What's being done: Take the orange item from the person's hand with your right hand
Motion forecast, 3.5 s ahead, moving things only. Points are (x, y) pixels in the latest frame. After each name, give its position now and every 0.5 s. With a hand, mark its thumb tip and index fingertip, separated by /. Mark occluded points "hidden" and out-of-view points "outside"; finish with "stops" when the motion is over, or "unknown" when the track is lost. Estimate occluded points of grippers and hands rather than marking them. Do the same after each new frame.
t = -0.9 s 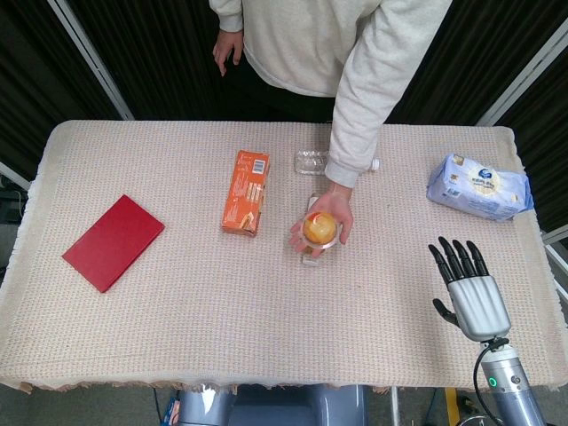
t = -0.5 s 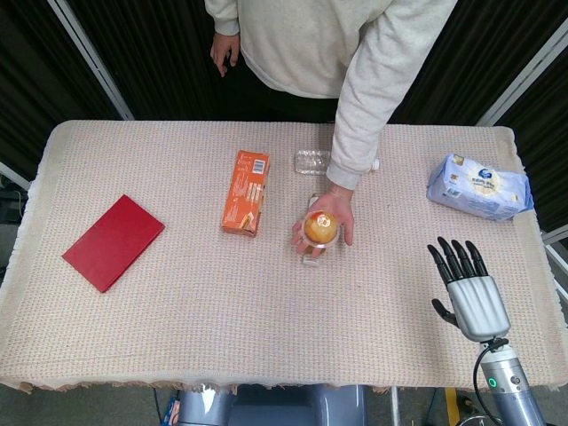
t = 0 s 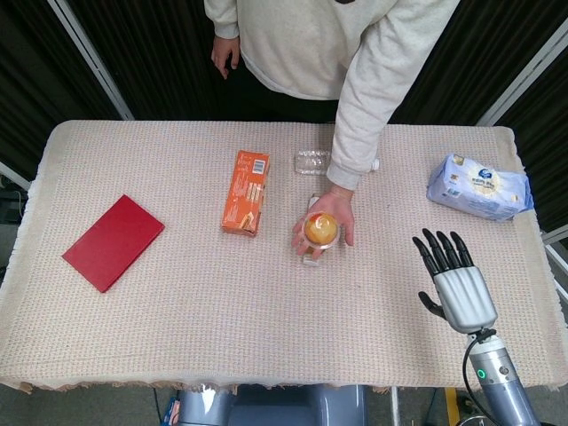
orange fruit jelly cup: (320, 230) (320, 229) (319, 229) (321, 230) (319, 231) (320, 233) (381, 269) (386, 298)
right robot hand: (421, 294)/(414, 239) (373, 263)/(365, 215) (331, 254)/(324, 210) (323, 249)/(318, 210) (320, 245)/(315, 211) (324, 248)/(317, 213) (385, 284)/(378, 250) (391, 313)/(382, 280)

